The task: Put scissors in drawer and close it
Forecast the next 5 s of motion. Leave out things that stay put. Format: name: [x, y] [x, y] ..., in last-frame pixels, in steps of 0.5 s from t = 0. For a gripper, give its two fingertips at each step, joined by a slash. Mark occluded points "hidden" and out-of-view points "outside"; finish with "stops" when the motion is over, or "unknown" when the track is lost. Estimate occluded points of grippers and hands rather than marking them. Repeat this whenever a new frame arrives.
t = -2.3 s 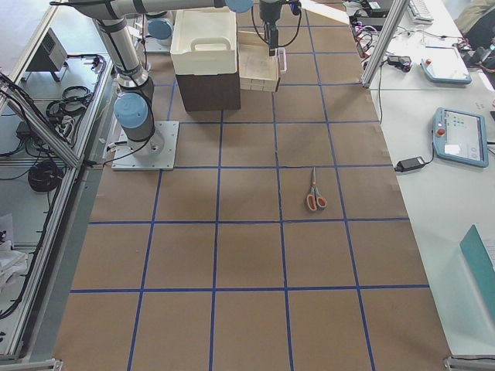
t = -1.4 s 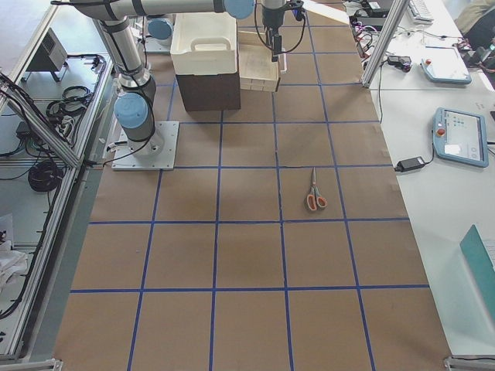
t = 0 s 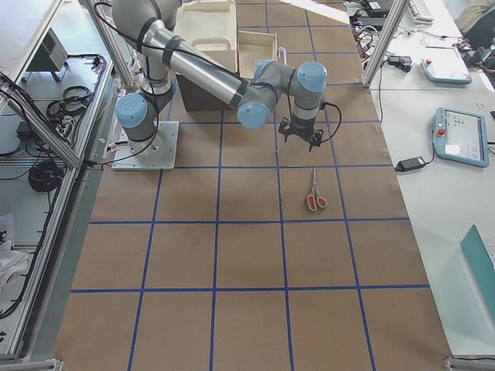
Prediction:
orange-handled scissors: [316, 194] [316, 194] [316, 194] [316, 194] [316, 194] [316, 195] [319, 191] [316, 161] [310, 120] [302, 85] [287, 71]
left gripper: [285, 142]/[310, 151] [293, 160]/[316, 165] [300, 177]/[321, 178] [306, 190]/[325, 189] [309, 192]/[321, 191] [312, 193]/[317, 193] [316, 191]/[320, 191] [313, 160]/[317, 160] [307, 119]/[311, 119] [299, 84]/[303, 84] [285, 70]/[288, 70]

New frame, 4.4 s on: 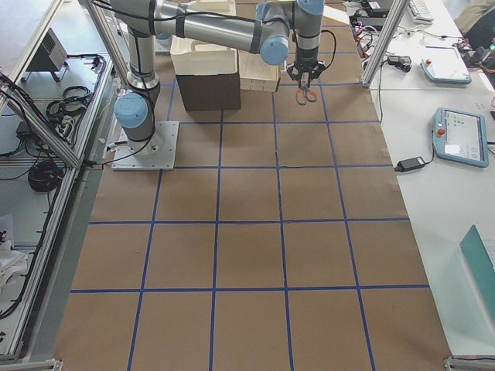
orange-handled scissors: [306, 89] [291, 75] [276, 61] [266, 54] [263, 56] [262, 59] [261, 60] [261, 62] [259, 63] stops
left gripper: [303, 87]/[307, 87] [288, 73]/[292, 73] [274, 59]/[277, 59] [264, 53]/[267, 53] [261, 55]/[264, 55] [259, 57]/[262, 57] [259, 59]/[262, 59] [258, 61]/[261, 61] [257, 63]/[260, 63] [255, 64]/[258, 64] [250, 58]/[269, 59]

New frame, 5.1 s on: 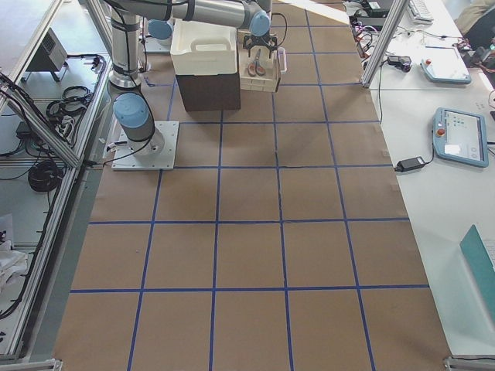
left gripper: [249, 57]/[270, 58] [252, 52]/[274, 54] [254, 47]/[277, 51] [258, 47]/[274, 47] [263, 50]/[264, 43] [264, 52]/[260, 42] stops
right gripper: outside outside outside outside [295, 22]/[289, 12] [296, 34]/[289, 24] [296, 53]/[287, 43] [291, 60]/[283, 49] [287, 60]/[279, 49] [285, 60]/[277, 47] [279, 59]/[271, 47]

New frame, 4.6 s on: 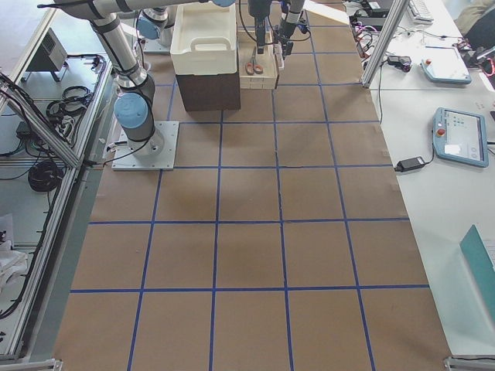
orange-handled scissors: [254, 63] [246, 63] [239, 63] hidden hidden hidden hidden hidden hidden hidden hidden
wooden drawer with white handle: [254, 59] [247, 58] [240, 58] [234, 58] [228, 58] [223, 57] [220, 57] stops
right gripper: [284, 60]/[276, 47] [277, 59]/[269, 47] [269, 58]/[262, 47] [263, 58]/[257, 46] [258, 59]/[252, 45] [253, 59]/[247, 44] [256, 55]/[250, 40] [265, 47]/[260, 33] [275, 39]/[269, 26] outside outside

